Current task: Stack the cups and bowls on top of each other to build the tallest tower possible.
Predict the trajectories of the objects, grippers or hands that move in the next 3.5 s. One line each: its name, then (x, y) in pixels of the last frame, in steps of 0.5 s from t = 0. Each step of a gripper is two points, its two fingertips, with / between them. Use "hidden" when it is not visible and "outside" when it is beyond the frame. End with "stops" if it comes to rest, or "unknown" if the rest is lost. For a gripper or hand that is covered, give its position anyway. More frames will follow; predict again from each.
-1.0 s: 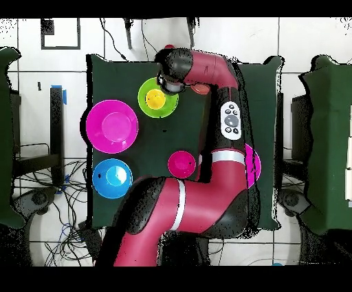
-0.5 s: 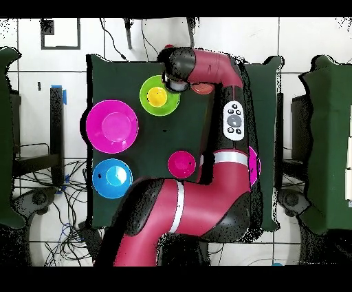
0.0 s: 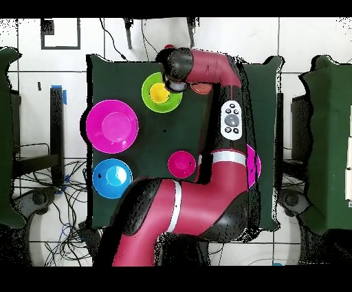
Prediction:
green bowl: (162, 93) (159, 80) (157, 82) (157, 85) (178, 98) (185, 102) (183, 96) (186, 95)
yellow cup: (159, 93) (164, 76) (163, 76) (158, 80) (172, 96) (188, 110) (179, 99) (183, 89)
small orange bowl: (202, 82) (202, 82) (202, 82) (204, 82) (206, 80) (207, 80) (209, 78) (212, 76)
gripper: (176, 81)/(182, 81) (178, 80)/(178, 80) (179, 79)/(179, 79) (175, 85)/(175, 85) (176, 83)/(176, 83) (185, 76)/(185, 76) (194, 73)/(194, 73) (203, 68)/(203, 68)

